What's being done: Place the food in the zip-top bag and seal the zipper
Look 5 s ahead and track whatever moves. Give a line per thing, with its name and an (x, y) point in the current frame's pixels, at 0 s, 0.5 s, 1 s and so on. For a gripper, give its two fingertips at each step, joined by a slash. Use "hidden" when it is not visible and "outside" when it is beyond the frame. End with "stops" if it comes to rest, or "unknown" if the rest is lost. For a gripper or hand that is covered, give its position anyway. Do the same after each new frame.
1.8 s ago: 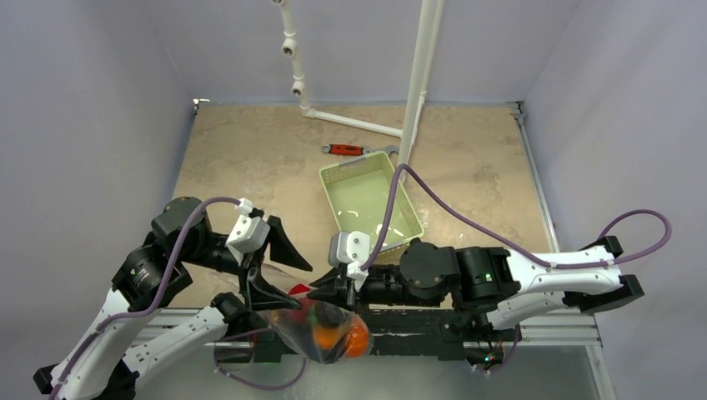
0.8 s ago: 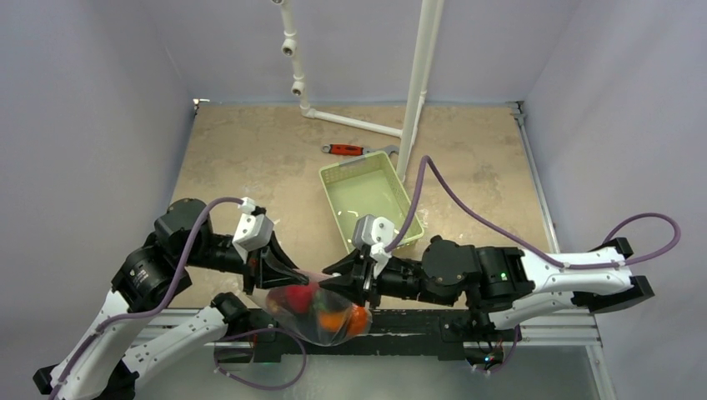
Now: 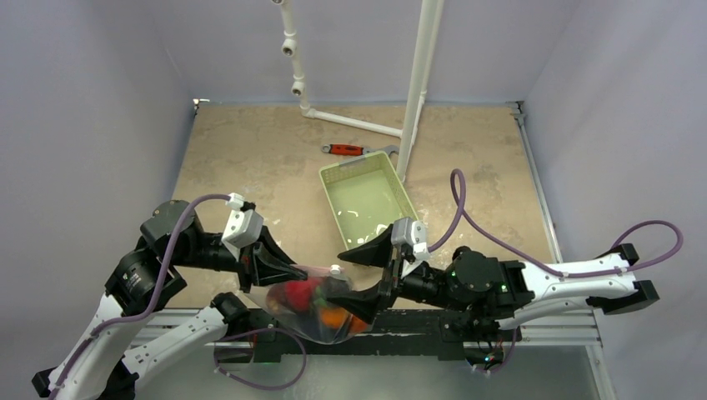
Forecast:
robot's left gripper: (308, 274)/(308, 276) (306, 275)/(306, 276) (305, 275)/(304, 277) (302, 277)/(302, 278) (302, 276)/(302, 278) (303, 264)/(298, 291) (307, 250)/(302, 280) (317, 257)/(312, 282) (319, 261)/(315, 279) (320, 266)/(318, 274) (319, 269)/(318, 272)
robot's right gripper: (327, 294)/(337, 256) (319, 291)/(327, 257) (311, 288)/(316, 267) (305, 283)/(308, 271) (304, 278)/(304, 278) (304, 282)/(304, 282) (301, 287)/(301, 287) (298, 280)/(298, 280) (299, 274)/(299, 274) stops

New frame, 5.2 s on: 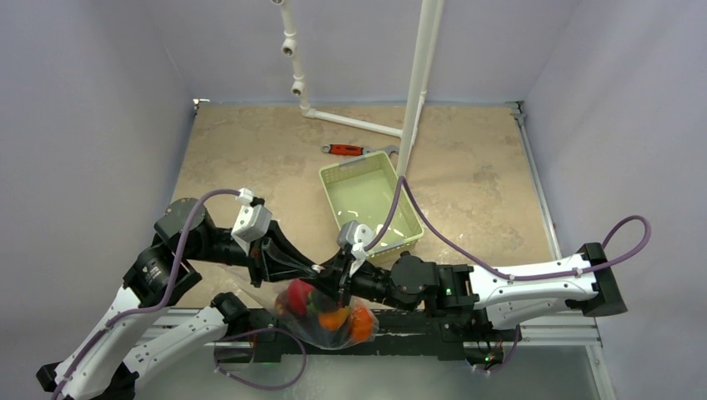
robot's left gripper: (318, 269)/(318, 271) (312, 266)/(312, 269) (303, 267)/(303, 269) (300, 271)/(301, 273) (301, 276)/(301, 278) (303, 278)/(303, 280) (305, 275)/(305, 278) (302, 268)/(302, 271) (290, 272)/(291, 275) (296, 279)/(297, 281) (298, 282)/(298, 285)
robot's right gripper: (299, 274)/(299, 274) (305, 270)/(305, 270) (321, 259)/(321, 259) (324, 266)/(334, 245) (306, 298)/(317, 264) (298, 301)/(306, 274) (301, 277)/(301, 277) (324, 255)/(324, 255) (328, 250)/(338, 237) (306, 273)/(315, 242) (307, 283)/(308, 267)

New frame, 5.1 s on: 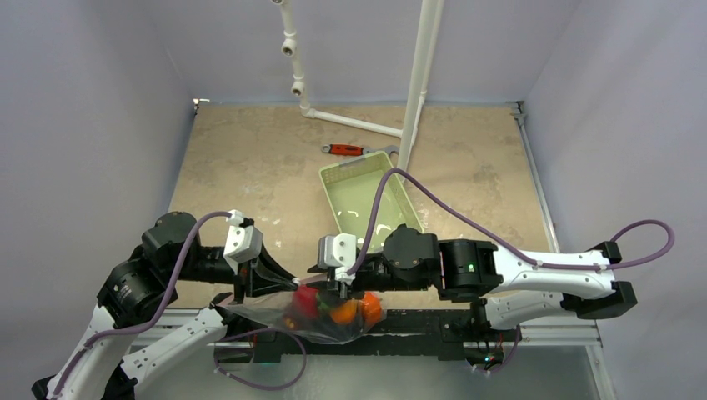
clear zip-top bag of toy food: (313, 308) (315, 306) (317, 303) (307, 294) (303, 284) (310, 279) (313, 276) (325, 270) (332, 270) stops
robot's left gripper: (298, 282)/(298, 285) (298, 283)/(298, 286) (299, 273)/(299, 276) (294, 266)/(294, 269) (282, 266)/(283, 269) (264, 265)/(265, 267) (256, 263)/(257, 266) (246, 244)/(256, 260) (275, 221)/(289, 249) (317, 227)/(324, 255) (329, 223)/(335, 251)
robot's right gripper: (306, 283)/(307, 271) (303, 281)/(303, 281) (307, 264)/(307, 264) (323, 243)/(323, 243) (342, 233)/(342, 233) (362, 225)/(362, 225) (360, 225)/(360, 225) (363, 220)/(363, 220) (353, 228)/(353, 228) (355, 231)/(355, 231) (352, 235)/(352, 235)

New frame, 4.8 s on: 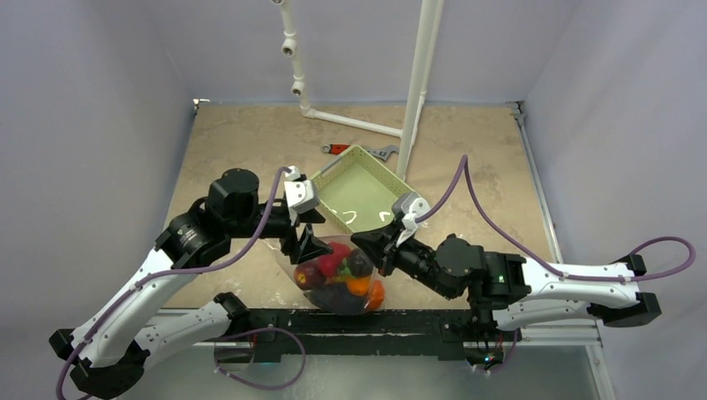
clear zip-top bag of toy food: (331, 273) (334, 273) (333, 272) (321, 252) (284, 196) (269, 191) (286, 209) (291, 229) (300, 246) (303, 252) (303, 252)
robot's left gripper: (327, 222)/(333, 249) (332, 237)/(336, 255) (335, 249)/(336, 250) (323, 230)/(324, 232) (276, 174)/(278, 174) (271, 168)/(272, 169) (306, 209)/(307, 210) (321, 230)/(339, 243) (329, 229)/(351, 246) (312, 207)/(341, 222) (269, 185)/(301, 187)
robot's right gripper: (352, 234)/(352, 234) (353, 234)/(353, 234) (355, 233)/(355, 233) (369, 223)/(387, 212) (389, 210)/(408, 204) (379, 215)/(399, 208) (385, 214)/(404, 207) (370, 219)/(395, 211) (354, 225)/(384, 217) (358, 202)/(390, 198) (401, 154)/(431, 158)

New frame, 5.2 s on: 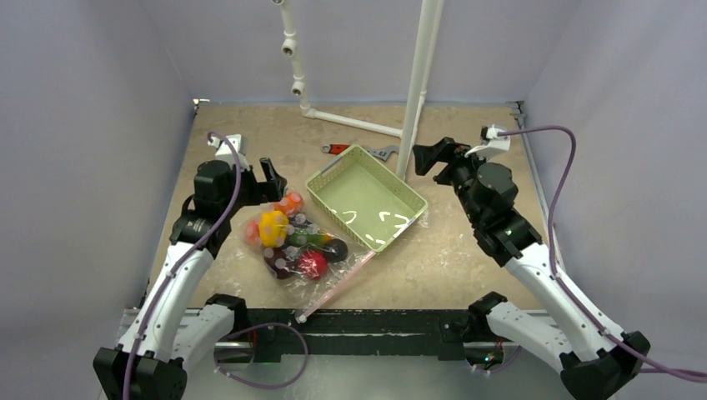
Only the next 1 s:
robot's right gripper: (416, 146)/(446, 151) (435, 147)/(464, 145) (449, 155)/(478, 146)

